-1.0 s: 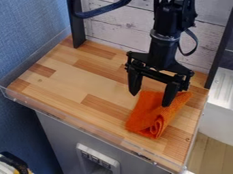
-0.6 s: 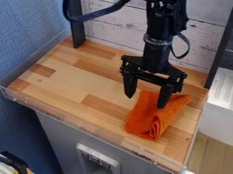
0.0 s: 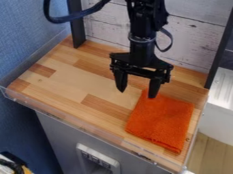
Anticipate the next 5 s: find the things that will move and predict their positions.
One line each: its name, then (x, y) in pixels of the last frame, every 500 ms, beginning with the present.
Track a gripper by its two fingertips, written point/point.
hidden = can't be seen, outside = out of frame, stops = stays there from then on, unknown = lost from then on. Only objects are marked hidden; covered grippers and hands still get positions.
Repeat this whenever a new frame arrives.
orange cloth: (161, 120) (161, 121) (161, 121) (161, 121) (161, 122) (156, 116) (140, 100) (135, 95) stops
black robot gripper: (122, 92)/(152, 98) (124, 85)/(152, 90) (131, 88)/(151, 91) (138, 91)/(150, 93) (145, 94)/(149, 95) (138, 92)/(141, 92) (121, 79)/(124, 80) (103, 70)/(106, 70) (90, 63)/(93, 64) (82, 60)/(88, 61) (81, 60)/(99, 65)

